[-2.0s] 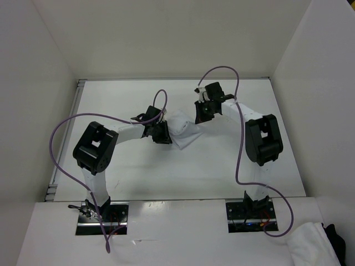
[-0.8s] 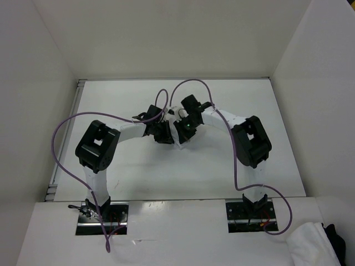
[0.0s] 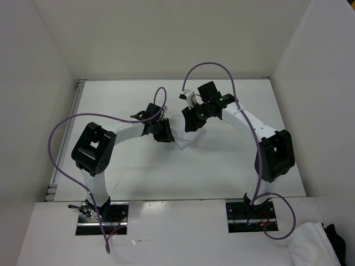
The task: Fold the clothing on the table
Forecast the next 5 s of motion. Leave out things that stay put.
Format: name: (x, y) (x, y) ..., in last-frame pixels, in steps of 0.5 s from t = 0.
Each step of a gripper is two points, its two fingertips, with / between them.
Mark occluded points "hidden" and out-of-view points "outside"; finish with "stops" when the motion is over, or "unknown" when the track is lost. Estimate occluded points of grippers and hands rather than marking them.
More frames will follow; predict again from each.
robot's left gripper: (171, 141)/(174, 141) (168, 140)/(173, 139) (169, 140)/(173, 139) (167, 143)/(172, 142) (166, 145)/(171, 143) (166, 144)/(171, 143) (166, 144)/(171, 143) (172, 142)/(176, 141) (173, 141)/(178, 140) (168, 144)/(171, 144) (157, 147)/(159, 146)
robot's right gripper: (186, 131)/(189, 127) (206, 133)/(214, 117) (197, 139)/(200, 123) (192, 148)/(191, 134) (189, 147)/(189, 135) (188, 144)/(188, 135) (185, 134)/(185, 134) (183, 132)/(183, 132) (178, 135)/(178, 135) (176, 142)/(176, 142) (170, 144)/(170, 144)

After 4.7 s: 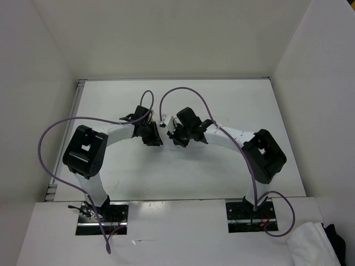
robot's left gripper: (160, 145)/(162, 144) (161, 146)/(163, 146) (166, 147)/(167, 147) (166, 148)/(168, 147) (153, 148)/(156, 147) (173, 125)/(173, 125) (180, 141)/(180, 141) (178, 147)/(178, 147) (175, 151)/(175, 151) (173, 155)/(173, 155) (170, 154)/(170, 154)
robot's right gripper: (174, 143)/(174, 143) (168, 141)/(168, 141) (166, 139)/(166, 139) (164, 143)/(165, 141) (163, 144)/(168, 134) (191, 123)/(191, 123) (194, 131)/(194, 131) (186, 146)/(186, 146) (184, 145)/(184, 145) (185, 150)/(185, 150) (186, 156)/(186, 156)

